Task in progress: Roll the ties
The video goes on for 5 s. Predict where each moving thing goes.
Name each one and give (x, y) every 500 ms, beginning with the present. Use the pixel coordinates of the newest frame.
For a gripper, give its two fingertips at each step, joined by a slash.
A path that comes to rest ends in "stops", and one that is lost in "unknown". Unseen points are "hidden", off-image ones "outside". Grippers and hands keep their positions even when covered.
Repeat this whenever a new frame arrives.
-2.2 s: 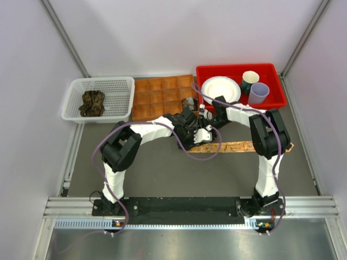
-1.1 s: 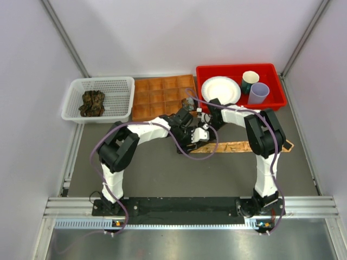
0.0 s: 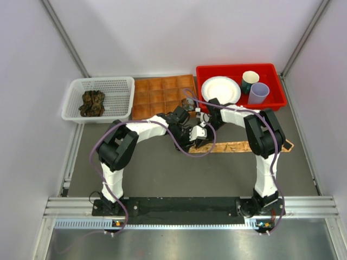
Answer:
robot's left gripper: (189, 146)/(189, 152) (196, 145)/(196, 152) (195, 144)/(195, 153) (191, 145)/(191, 151) stops
robot's right gripper: (197, 148)/(197, 148) (197, 148)/(197, 148) (197, 148)/(197, 148) (196, 148)/(196, 148) (196, 148)/(196, 148) (196, 148)/(196, 148) (197, 147)/(199, 147) (198, 144)/(203, 146) (195, 145)/(199, 147) stops

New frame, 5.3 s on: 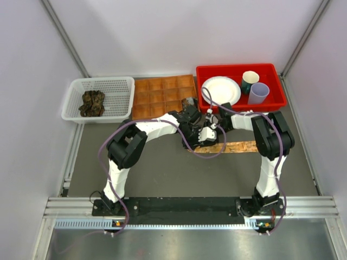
robot's left gripper: (194, 146)/(193, 151) (194, 144)/(194, 153) (183, 132)/(188, 145) (190, 130)/(193, 143) (194, 140)/(195, 154) (194, 141)/(195, 157) (195, 147)/(193, 157) (198, 147)/(195, 158) (198, 151)/(197, 153) (198, 150)/(198, 153) (201, 137)/(201, 140)
robot's right gripper: (195, 145)/(197, 146) (200, 148)/(200, 148) (201, 148)/(201, 148) (200, 149)/(200, 149) (199, 155)/(199, 155) (200, 154)/(200, 154) (200, 154)/(200, 154) (200, 154)/(200, 154) (201, 152)/(201, 152) (213, 144)/(213, 144) (217, 146)/(217, 146)

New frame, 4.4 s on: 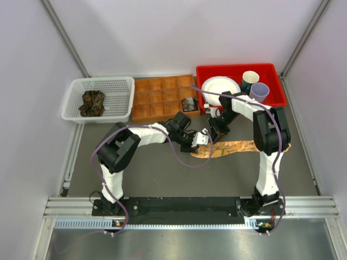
orange patterned tie: (241, 147) (242, 147) (242, 147) (242, 147) (243, 147) (245, 146) (252, 155) (253, 156) (252, 152) stops
robot's left gripper: (198, 150)/(198, 153) (201, 137)/(201, 140) (198, 139)/(198, 141) (198, 139)/(198, 142) (198, 139)/(198, 142) (199, 140)/(199, 143) (208, 154)/(209, 157) (207, 153)/(208, 155) (205, 138)/(207, 140) (203, 142)/(205, 144) (203, 143)/(205, 144)
robot's right gripper: (212, 144)/(213, 144) (217, 146)/(217, 146) (216, 142)/(220, 141) (251, 137)/(262, 136) (273, 145)/(285, 145) (277, 148)/(277, 148) (294, 156)/(294, 156) (294, 156)/(294, 156) (294, 156)/(294, 156) (291, 155)/(298, 152) (286, 140)/(295, 138)

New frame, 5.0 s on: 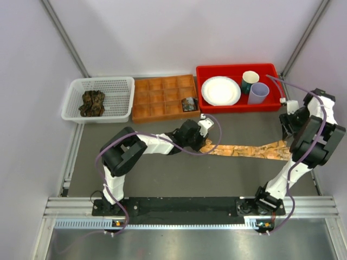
robot's right gripper: (284, 140)/(294, 138) (281, 148)/(281, 148) (281, 139)/(288, 139) (282, 143)/(282, 143) (286, 144)/(288, 144) (262, 133)/(274, 128) (231, 148)/(238, 140) (235, 147)/(239, 140) (235, 150)/(241, 142) (237, 148)/(239, 145) (237, 148)/(238, 146)

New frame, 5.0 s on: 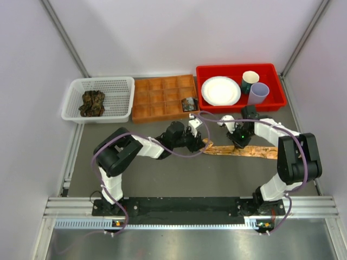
robot's left gripper: (205, 143)/(207, 145) (204, 148)/(205, 150) (203, 150)/(203, 153) (201, 151)/(201, 153) (201, 151)/(201, 154) (202, 151)/(202, 154) (202, 151)/(202, 154) (195, 147)/(198, 157) (200, 149)/(201, 156) (204, 150)/(205, 155) (204, 151)/(204, 155)
robot's right gripper: (237, 148)/(238, 146) (237, 148)/(237, 148) (237, 147)/(237, 147) (236, 136)/(241, 134) (210, 147)/(213, 148) (205, 150)/(208, 151) (206, 152)/(206, 152) (206, 154)/(206, 154) (206, 154)/(206, 154) (207, 153)/(207, 153) (207, 152)/(209, 153)

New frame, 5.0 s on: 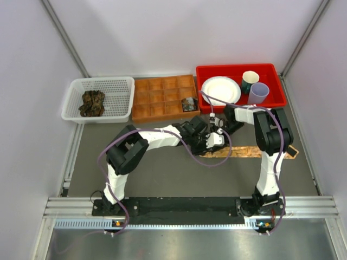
robot's left gripper: (204, 151)/(204, 156) (204, 151)/(204, 156) (204, 151)/(204, 156) (202, 146)/(204, 159) (198, 139)/(202, 156) (203, 144)/(206, 158) (210, 148)/(211, 157) (210, 151)/(210, 155) (206, 150)/(206, 154) stops
robot's right gripper: (208, 152)/(210, 153) (211, 145)/(215, 147) (208, 152)/(209, 152) (212, 154)/(212, 154) (212, 154)/(212, 154) (212, 154)/(212, 154) (212, 154)/(212, 154) (211, 154)/(213, 154) (212, 143)/(215, 144) (205, 149)/(207, 151) (206, 150)/(206, 150)

